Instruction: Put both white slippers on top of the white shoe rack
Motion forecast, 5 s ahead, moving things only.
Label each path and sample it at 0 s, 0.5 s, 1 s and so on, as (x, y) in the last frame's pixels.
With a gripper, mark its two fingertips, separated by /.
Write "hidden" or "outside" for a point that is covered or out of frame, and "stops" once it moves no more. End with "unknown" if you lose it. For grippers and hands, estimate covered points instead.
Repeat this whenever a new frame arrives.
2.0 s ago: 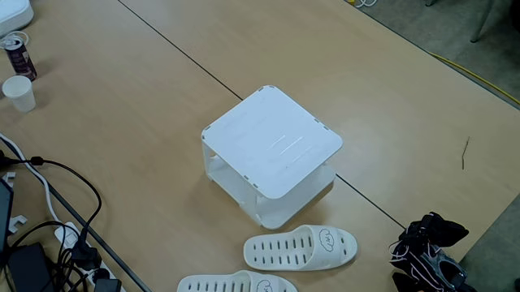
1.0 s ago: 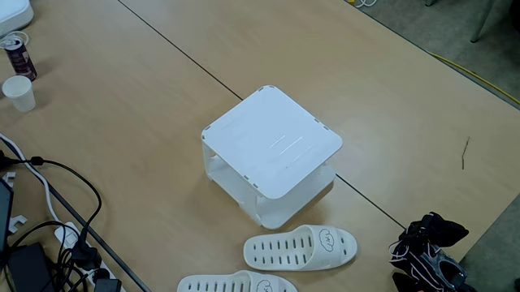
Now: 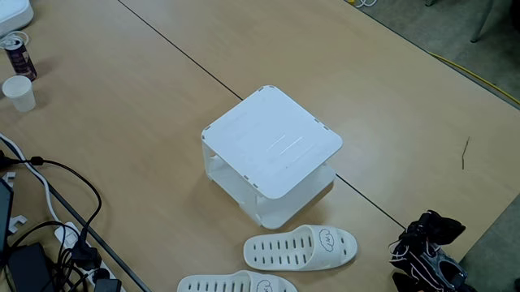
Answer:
gripper: (461, 221)/(460, 220) (453, 189)/(452, 188) (401, 159)/(401, 159) (374, 182)/(374, 182) (364, 185)/(364, 185) (349, 188)/(348, 188) (327, 228)/(328, 229) (313, 264)/(314, 267) (308, 258)/(308, 261) (310, 253)/(310, 257) (313, 261)/(313, 265)

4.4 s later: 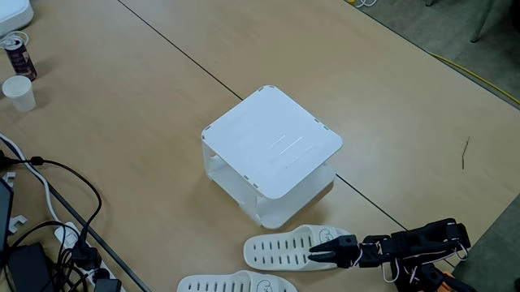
gripper: (309, 251)/(309, 254) (312, 260)/(313, 264) (312, 268)/(315, 274) (299, 277)/(303, 282) (289, 279)/(293, 285) (282, 285)/(286, 290) (275, 289)/outside (275, 290)/outside outside (260, 288)/outside (259, 284)/(261, 286)

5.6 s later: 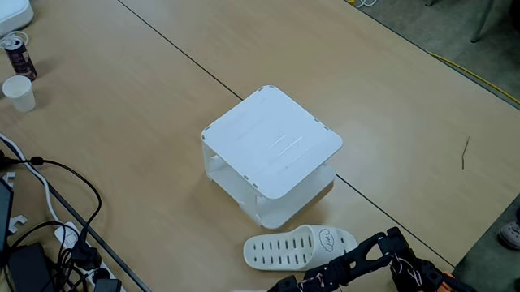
white slipper: hidden (246, 289) (252, 254) (260, 212) (272, 174) (267, 157) (263, 154) (260, 153) (257, 154) (254, 155) (253, 155)
gripper: outside (266, 290)/(266, 290) (277, 249)/(277, 250) (289, 203)/(289, 205) (299, 168)/(298, 170) (295, 153)/(294, 154) (286, 157)/(286, 158) (285, 153)/(285, 155) (280, 148)/(279, 149) (275, 153)/(275, 154) (274, 153)/(274, 155)

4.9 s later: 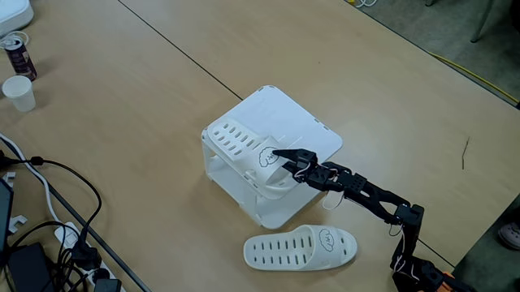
white slipper: (301, 249) (301, 249) (301, 249) (301, 249) (301, 249) (301, 249) (301, 249) (301, 249) (301, 249) (292, 257) (285, 264)
gripper: (274, 154)/(274, 155) (274, 151)/(274, 152) (276, 148)/(276, 154) (277, 153)/(277, 162) (283, 154)/(283, 163) (301, 158)/(300, 167) (349, 157)/(347, 166) (348, 184)/(348, 184) (332, 207)/(332, 207) (323, 231)/(324, 231) (320, 247)/(320, 247)

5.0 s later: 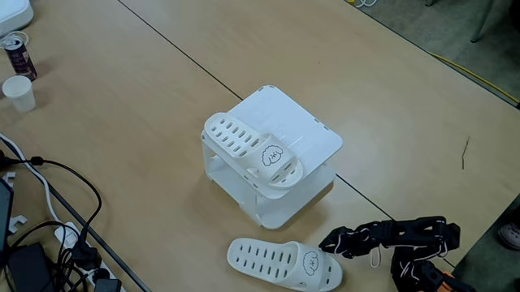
gripper: (320, 247)/(320, 247) (321, 242)/(322, 243) (327, 255)/(327, 255) (317, 249)/(318, 250) (319, 260)/(319, 260) (321, 262)/(321, 262) (321, 272)/(323, 274) (317, 266)/(322, 272) (314, 259)/(320, 267) (306, 258)/(312, 267) (304, 259)/(309, 267)

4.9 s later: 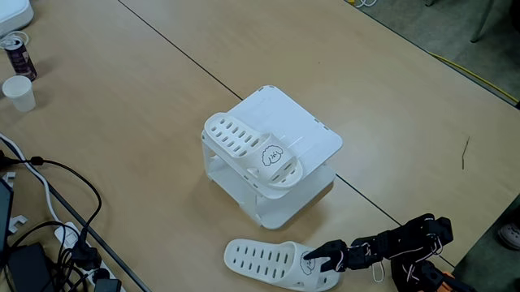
white slipper: (282, 264) (279, 266) (277, 268) (276, 259) (279, 226) (290, 184) (307, 154) (326, 127) (335, 112) (325, 116) (308, 119)
gripper: (304, 259)/(309, 267) (302, 257)/(303, 258) (302, 258)/(302, 259) (308, 250)/(308, 251) (310, 224)/(310, 225) (323, 190)/(322, 191) (345, 144)/(344, 145) (362, 127)/(361, 128) (355, 121)/(355, 122) (341, 125)/(341, 126) (329, 115)/(329, 116)

